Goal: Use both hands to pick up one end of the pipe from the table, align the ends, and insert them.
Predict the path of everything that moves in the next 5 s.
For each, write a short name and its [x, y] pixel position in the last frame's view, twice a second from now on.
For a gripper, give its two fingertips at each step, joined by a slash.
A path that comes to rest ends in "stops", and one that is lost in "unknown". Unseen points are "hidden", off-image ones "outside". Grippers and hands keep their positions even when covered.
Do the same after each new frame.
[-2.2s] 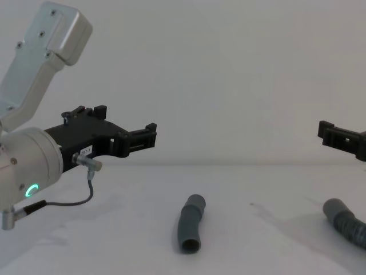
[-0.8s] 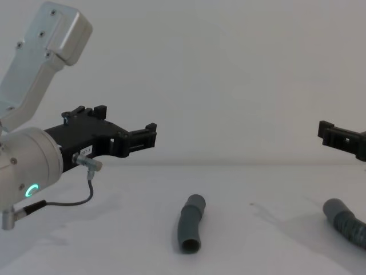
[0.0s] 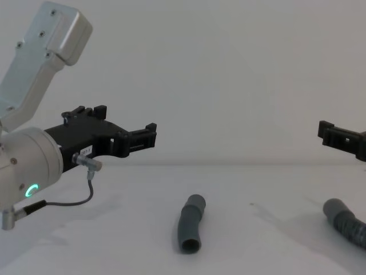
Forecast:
gray hose with white connector: [191, 222] [191, 222] [191, 222] [191, 222] [191, 222] [191, 222] [191, 222] [191, 222] [190, 221] [189, 221] [162, 203]
robot's left gripper: [106, 110]/[154, 129] [106, 110]/[154, 129] [112, 111]/[158, 129] [115, 123]/[158, 139] [123, 128]/[168, 140] [124, 137]/[172, 150] [134, 150]/[180, 167] [149, 163]/[194, 184] [152, 184]/[197, 206] [153, 193]/[198, 215] [162, 184]/[206, 204]
robot's right gripper: [322, 123]/outside [322, 123]/outside [322, 123]/outside [323, 123]/outside [327, 123]/outside [322, 135]/outside [321, 160]/outside [333, 183]/outside [330, 199]/outside [326, 217]/outside [324, 223]/outside

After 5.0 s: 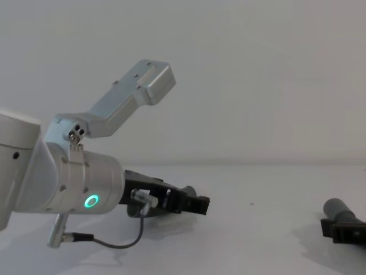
gray hose with white connector: [162, 203] [176, 210] [177, 206] stops
robot's left gripper: [162, 184]/[206, 204] [158, 185]/[201, 203] [142, 197]/[184, 215] [146, 193]/[187, 211] [160, 189]/[200, 205] [158, 198]/[198, 213] [154, 199]/[194, 215] stops
robot's right gripper: [324, 223]/outside [321, 223]/outside [321, 224]/outside [325, 221]/outside [325, 219]/outside [324, 217]/outside [324, 217]/outside [323, 217]/outside [326, 219]/outside [330, 217]/[365, 204] [341, 212]/[356, 207]

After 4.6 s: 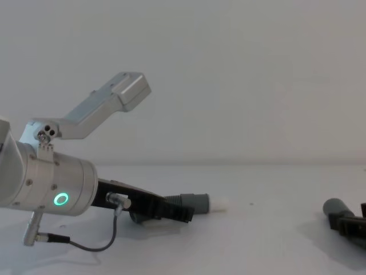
gray corrugated hose: [351, 227] [348, 225] [346, 225] [344, 223] [344, 223] [344, 223] [344, 223] [344, 224] stops
robot's left gripper: [152, 197]/[191, 214] [152, 197]/[191, 214] [152, 197]/[191, 214] [152, 197]/[192, 214] [152, 197]/[191, 214] [152, 197]/[191, 214] [152, 197]/[191, 214] [152, 197]/[191, 214] [152, 197]/[191, 214] [153, 198]/[190, 214] [161, 201]/[182, 210]
robot's right gripper: [331, 216]/[364, 204] [343, 212]/[355, 207] [347, 211]/[354, 209] [338, 213]/[358, 206] [327, 217]/outside [322, 221]/[365, 204] [321, 221]/[363, 205] [329, 217]/[352, 209] [339, 215]/[347, 211] stops

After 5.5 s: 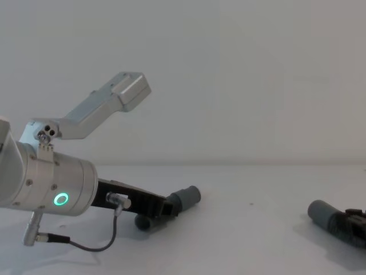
gray hose with white connector: [171, 206] [182, 176] [193, 147] [204, 117] [220, 87] [228, 65] [228, 58] [227, 54] stops
gray corrugated hose: [342, 225] [343, 204] [345, 182] [346, 161] [345, 142] [346, 121] [348, 94] [351, 66] [349, 69] [346, 69] [341, 64]
robot's left gripper: [164, 203]/[177, 208] [167, 196]/[179, 202] [177, 159]/[188, 166] [194, 114]/[204, 123] [211, 80]/[217, 92] [222, 53]/[223, 69] [223, 44]/[221, 62] [222, 42]/[219, 59] stops
robot's right gripper: [340, 214]/[347, 212] [340, 211]/[347, 208] [345, 181]/[352, 177] [351, 155]/[357, 149] [355, 139]/[359, 131] [362, 122]/[364, 112] outside outside outside outside [361, 68]/[362, 56]

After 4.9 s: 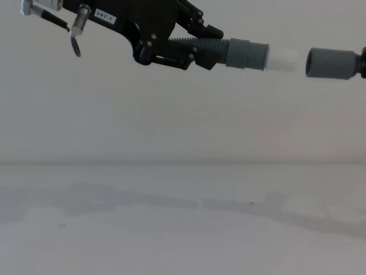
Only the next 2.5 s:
robot's right gripper: [363, 67]/[364, 55] [356, 74]/[357, 62] [356, 73]/[356, 61] [355, 67]/[356, 55] [353, 66]/[354, 53] [348, 64]/[349, 51]

